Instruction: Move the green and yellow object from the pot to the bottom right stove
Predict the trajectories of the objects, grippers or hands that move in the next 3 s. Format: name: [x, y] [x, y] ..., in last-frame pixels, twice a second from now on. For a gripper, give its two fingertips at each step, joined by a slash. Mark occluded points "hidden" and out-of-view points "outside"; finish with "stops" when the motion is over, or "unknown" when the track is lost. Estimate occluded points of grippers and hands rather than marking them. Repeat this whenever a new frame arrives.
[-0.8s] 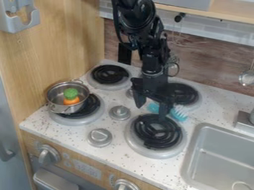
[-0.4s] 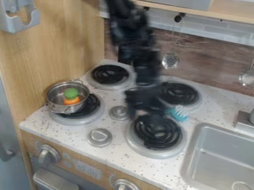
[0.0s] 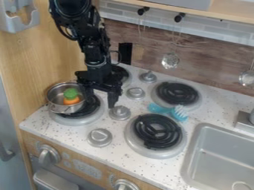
green and orange toy vegetable: [71, 97] [71, 97] [71, 97] [71, 97] [69, 96] [94, 88] [133, 95]
black robot gripper: [88, 101]/[111, 108] [74, 94]/[98, 100] [60, 86]/[85, 91] [62, 94]/[85, 100] [61, 94]/[80, 99] [86, 83]/[104, 89] [125, 87]/[142, 95]

